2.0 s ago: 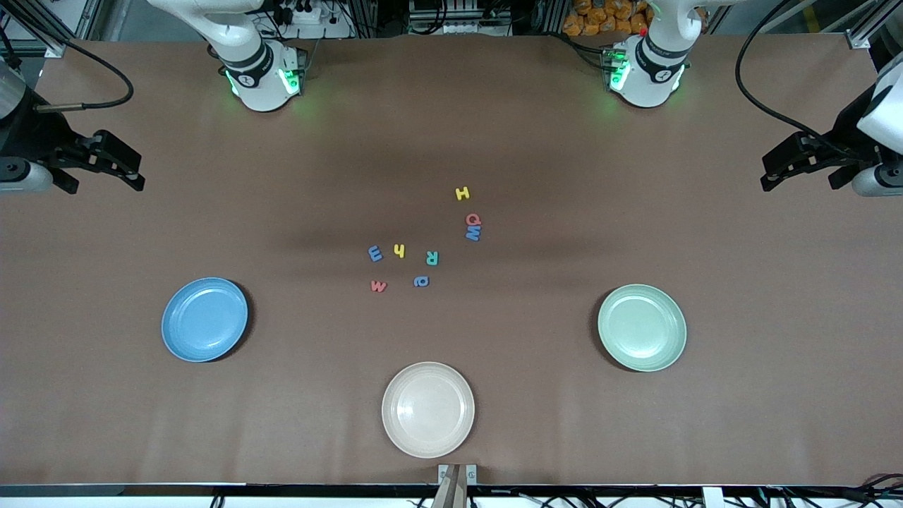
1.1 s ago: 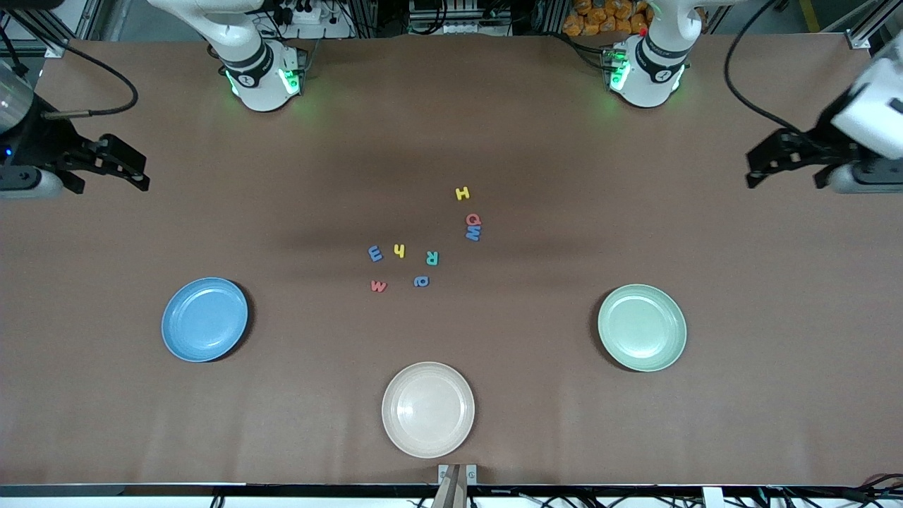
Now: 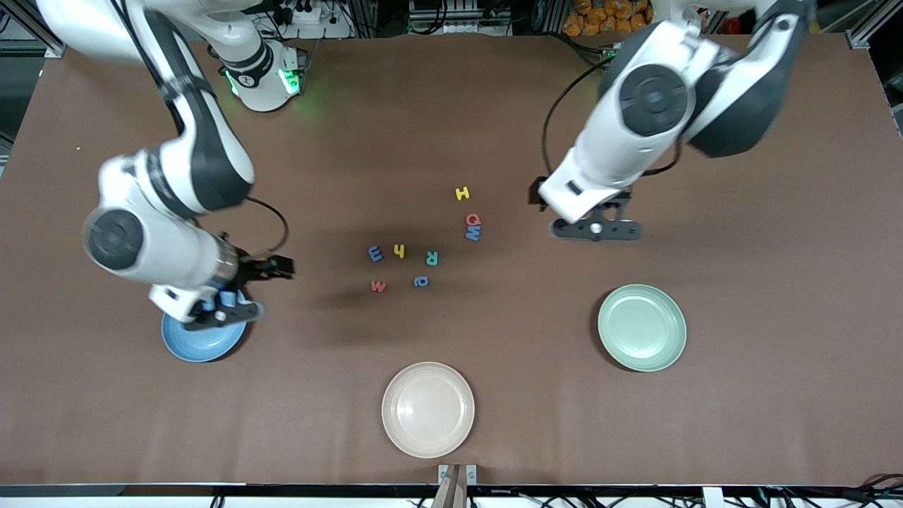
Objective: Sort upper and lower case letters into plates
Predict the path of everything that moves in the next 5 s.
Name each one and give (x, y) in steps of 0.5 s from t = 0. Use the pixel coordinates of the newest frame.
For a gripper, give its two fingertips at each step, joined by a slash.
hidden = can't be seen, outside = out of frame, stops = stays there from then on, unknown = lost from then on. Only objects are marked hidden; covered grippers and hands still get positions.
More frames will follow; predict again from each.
robot's left gripper: (542, 208)/(592, 210) (502, 223)/(546, 220) (478, 231)/(519, 227) (469, 231)/(506, 230) (467, 230)/(499, 232) (463, 233)/(493, 235) (459, 231)/(486, 233) (460, 233)/(481, 234) (466, 236)/(479, 238) (515, 283)/(529, 282) (600, 319)/(616, 317)
robot's right gripper: (248, 284)/(291, 274) (309, 293)/(347, 281) (344, 301)/(379, 282) (351, 303)/(383, 282) (351, 302)/(382, 282) (350, 291)/(382, 273) (354, 289)/(386, 272) (337, 302)/(371, 286) (297, 320)/(334, 308) (294, 325)/(331, 313) (346, 312)/(381, 296)

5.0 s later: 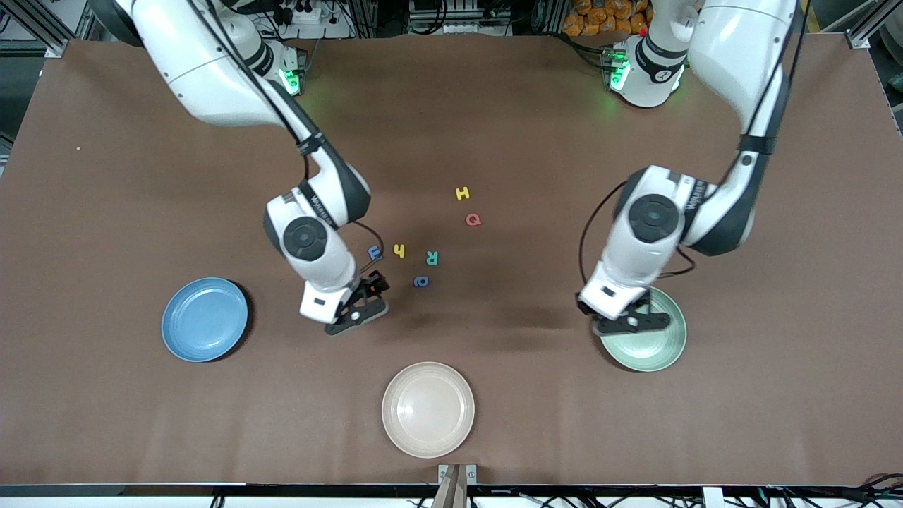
robot's left gripper: (594, 317)/(609, 315) (643, 327)/(658, 325) (639, 324)/(654, 322) (632, 328)/(670, 323) (622, 315)/(665, 310) (583, 301)/(625, 297) (550, 286)/(592, 280) (526, 262)/(568, 256) (481, 238)/(521, 231) (455, 228)/(493, 222) (449, 215)/(484, 211)
robot's right gripper: (341, 314)/(376, 297) (388, 287)/(424, 279) (402, 279)/(438, 277) (396, 282)/(432, 281) (401, 283)/(437, 283) (404, 284)/(436, 284) (414, 286)/(428, 286) (394, 300)/(408, 299) (302, 320)/(317, 317) (250, 317)/(265, 312) (219, 315)/(234, 310)

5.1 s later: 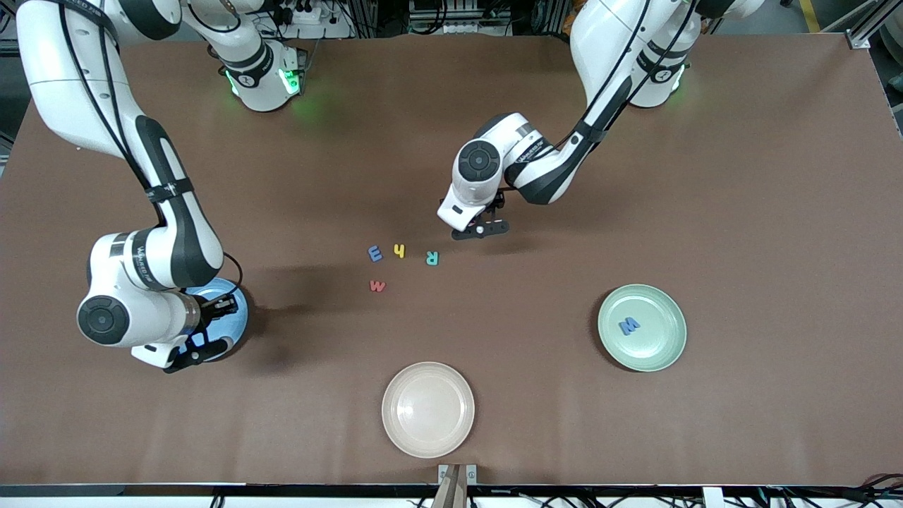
robot's left gripper: (453, 214)/(486, 209) (464, 219)/(491, 214) (463, 223)/(488, 219) (465, 224)/(483, 221) (468, 229)/(482, 227) (531, 283)/(547, 280) (632, 316)/(649, 314) (646, 320)/(662, 317) (648, 321)/(667, 316) (616, 329)/(655, 316) (563, 310)/(601, 297)
robot's right gripper: (218, 315)/(233, 309) (210, 322)/(224, 314) (204, 324)/(217, 316) (200, 330)/(227, 313) (257, 328)/(293, 310) (311, 323)/(346, 301) (354, 317)/(379, 286) (364, 311)/(386, 281) stops

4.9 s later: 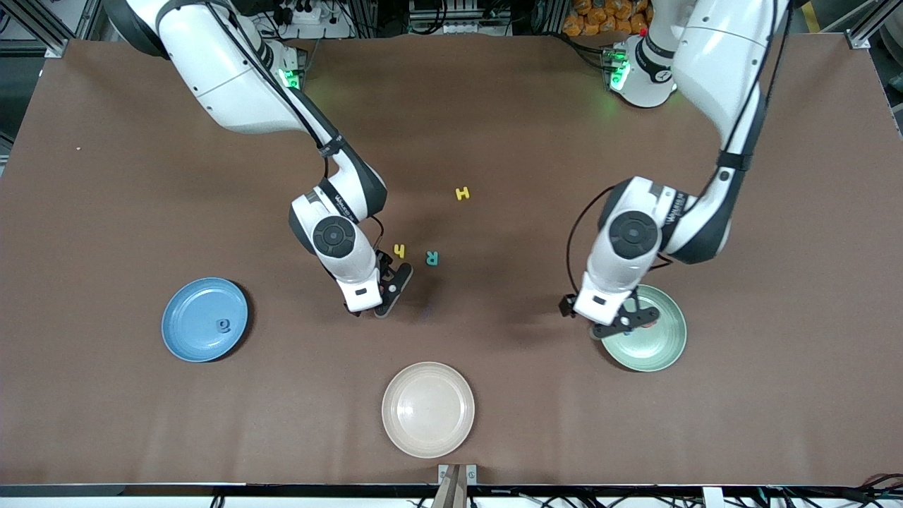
robot's left gripper: (573, 314)/(611, 302) (545, 297)/(584, 286) (499, 265)/(537, 257) (475, 244)/(513, 241) (454, 223)/(491, 222) (440, 202)/(474, 204) (441, 194)/(472, 194) (444, 194)/(473, 193) (448, 192)/(475, 191) (451, 192)/(472, 191) (459, 199)/(471, 198)
robot's right gripper: (365, 306)/(384, 275) (366, 305)/(385, 274) (368, 304)/(386, 273) (372, 301)/(381, 284) (366, 299)/(372, 290) (268, 317)/(277, 308) (174, 304)/(185, 297) (160, 307)/(184, 292) (164, 311)/(202, 287) (224, 306)/(260, 283) (248, 300)/(284, 279)

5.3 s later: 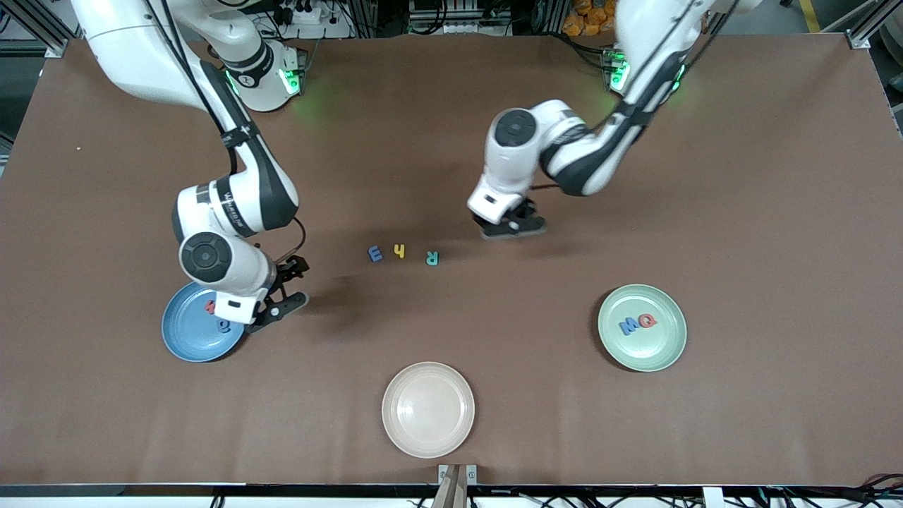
yellow uppercase H: hidden hidden hidden (656, 324) (656, 349) stops
robot's left gripper: (497, 233)/(510, 231) (597, 285)/(611, 284) (644, 303)/(659, 301) (661, 316)/(687, 315) (651, 322)/(696, 321) (616, 328)/(662, 328) (602, 333)/(652, 335) (613, 329)/(666, 330) (606, 303)/(660, 305) (588, 273)/(642, 276) (548, 262)/(600, 268)
robot's right gripper: (265, 294)/(300, 274) (333, 269)/(370, 255) (373, 258)/(409, 250) (378, 252)/(413, 247) (384, 248)/(419, 243) (386, 248)/(420, 244) (390, 248)/(424, 244) (388, 248)/(422, 245) (385, 251)/(417, 248) (394, 252)/(404, 250) (371, 264)/(381, 263)

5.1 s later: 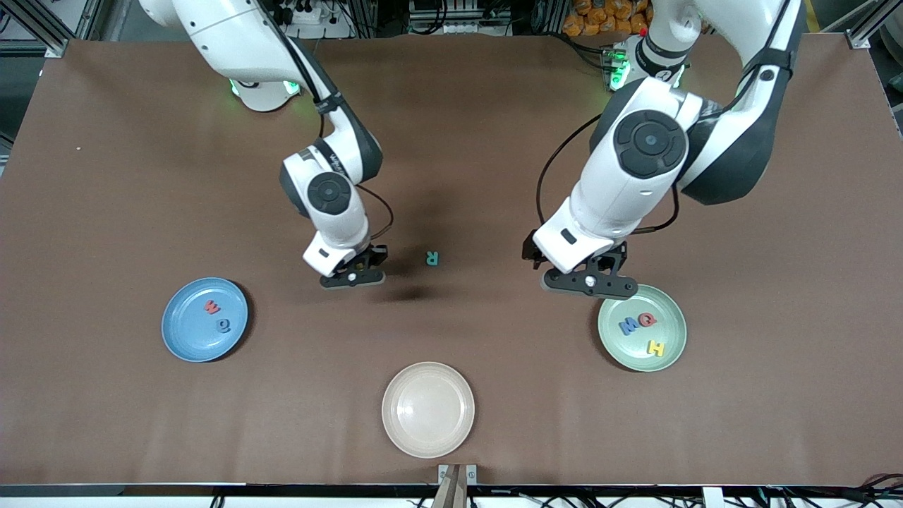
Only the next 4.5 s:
robot's left gripper: (537, 265)/(588, 271) (474, 272)/(520, 280) (425, 262)/(465, 268) (414, 258)/(449, 261) (416, 261)/(445, 263) (415, 260)/(440, 261) (419, 261)/(436, 262) (423, 262)/(434, 263) (463, 299)/(475, 298) (585, 337)/(599, 336)
robot's right gripper: (357, 269)/(368, 268) (279, 297)/(290, 294) (206, 315)/(217, 310) (171, 326)/(189, 317) (167, 330)/(205, 311) (200, 329)/(237, 311) (217, 326)/(253, 307) (250, 314)/(285, 297) (271, 306)/(305, 288) (295, 293)/(328, 274)

